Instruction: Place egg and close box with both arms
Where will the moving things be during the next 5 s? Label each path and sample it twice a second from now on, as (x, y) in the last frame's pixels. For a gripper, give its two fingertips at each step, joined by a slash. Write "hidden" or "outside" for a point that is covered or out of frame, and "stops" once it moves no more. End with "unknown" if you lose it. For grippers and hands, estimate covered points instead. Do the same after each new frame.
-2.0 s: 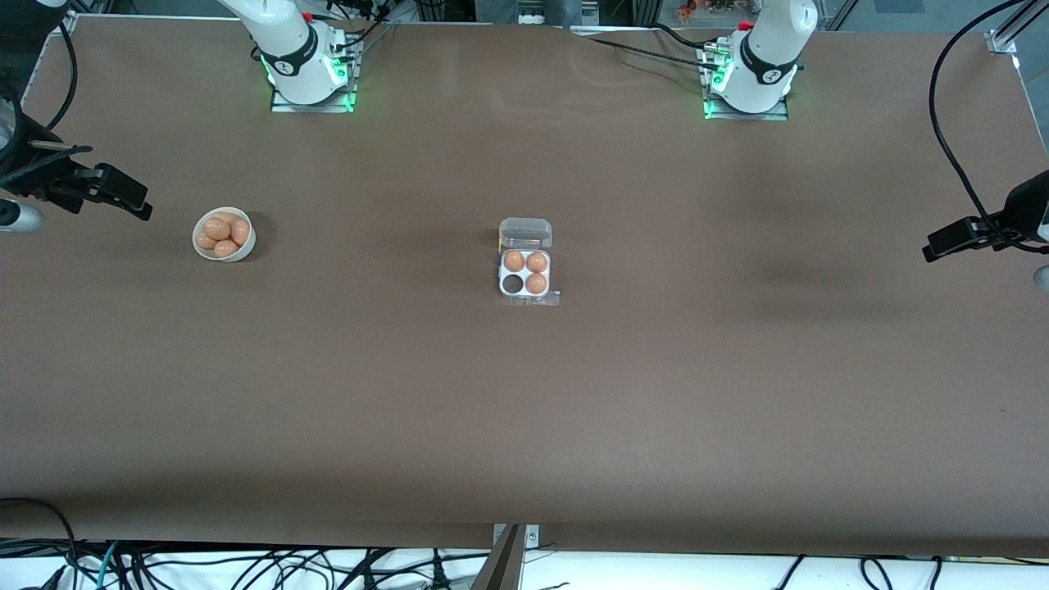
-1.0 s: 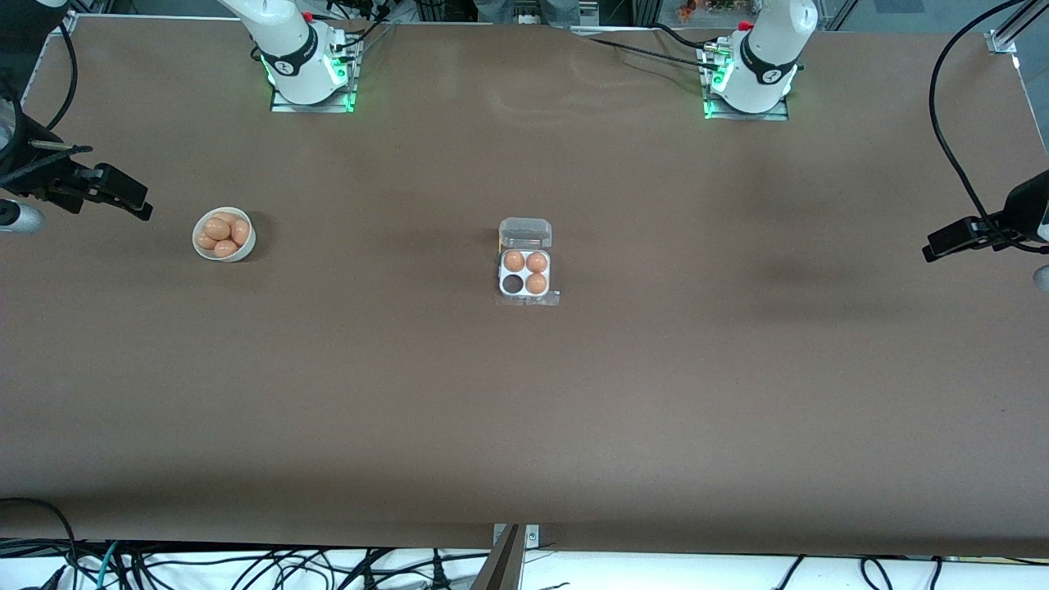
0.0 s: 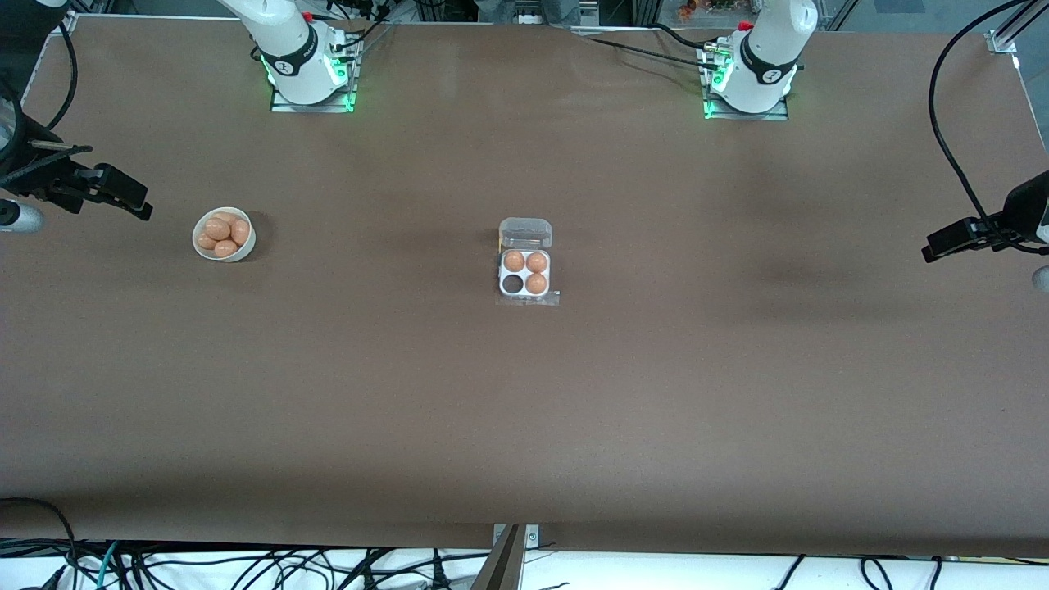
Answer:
robot's right gripper: (83, 208)/(147, 214) (83, 208)/(147, 214) (96, 212)/(158, 218) (148, 237)/(202, 243) (174, 234)/(221, 239) (192, 229)/(236, 233) (187, 227)/(230, 228) (190, 229)/(229, 229) (199, 230)/(224, 230) stops

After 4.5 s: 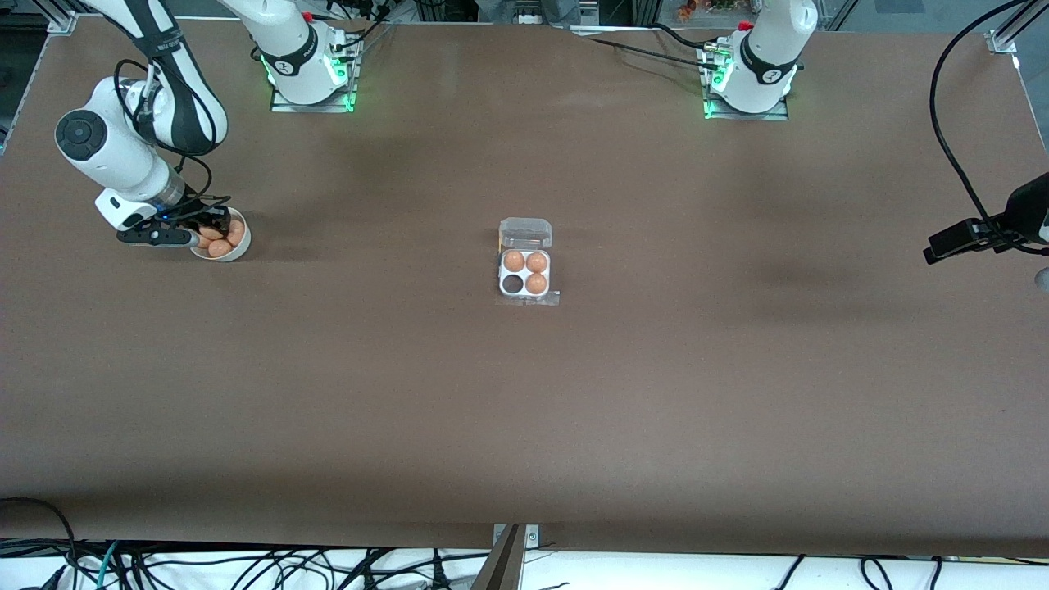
brown egg: (210, 231) (208, 231) (215, 241) (257, 244) hidden (511, 282) stops
robot's left gripper: (929, 257)/(992, 246) (923, 257)/(986, 247) (895, 259)/(959, 252) stops
robot's right gripper: (202, 229)/(224, 229) (200, 227)/(222, 228) (208, 231)/(232, 233) (292, 236)/(317, 242) (414, 248)/(435, 259) (480, 259)/(499, 271) (501, 271)/(519, 282) (505, 269)/(523, 280) stops

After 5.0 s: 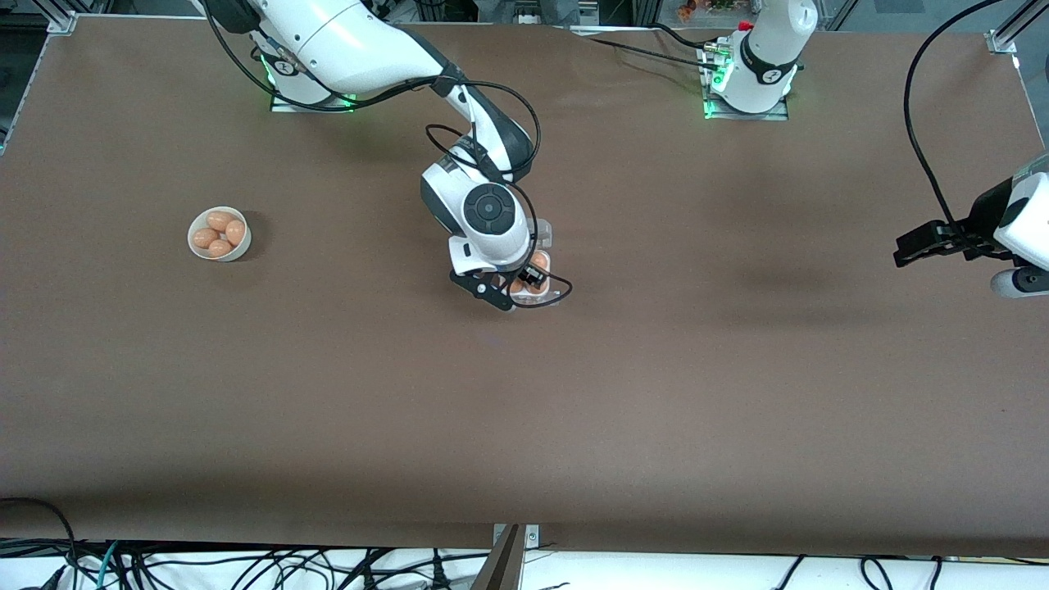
robot's left gripper: (899, 260)/(963, 253) (877, 260)/(941, 256) (828, 250)/(891, 251) (756, 225)/(807, 229) (705, 205)/(724, 205) (630, 184)/(634, 184) (579, 162)/(582, 163) (539, 171)/(541, 171) (525, 187)/(528, 187) (525, 206)/(528, 205) (530, 217)/(532, 217)
robot's right gripper: (503, 264)/(529, 278) (497, 266)/(534, 287) (472, 294)/(512, 313) (411, 306)/(456, 322) (321, 312)/(371, 322) (213, 277)/(269, 284) (143, 224)/(205, 230) (90, 191)/(154, 201) stops

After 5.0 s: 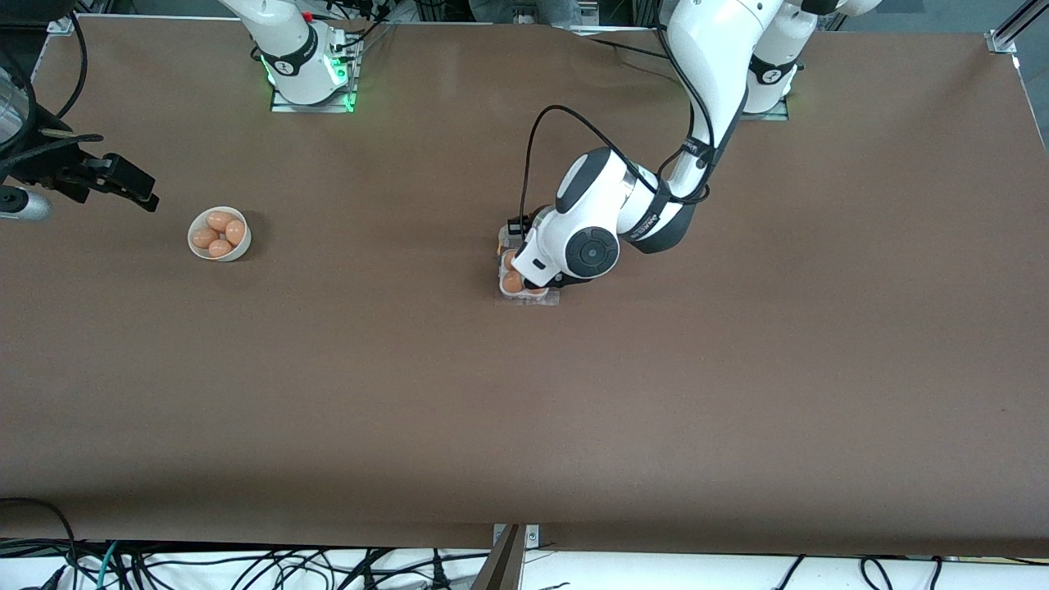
robot's left gripper: (530, 217)/(532, 217) (535, 235)/(538, 234) (570, 272)/(574, 271) (664, 329)/(703, 320) (739, 351)/(790, 341) (885, 333)/(951, 327) (936, 290)/(1005, 286) (890, 269)/(957, 269) (907, 268)/(973, 265) (916, 268)/(980, 262) (917, 271)/(981, 264)

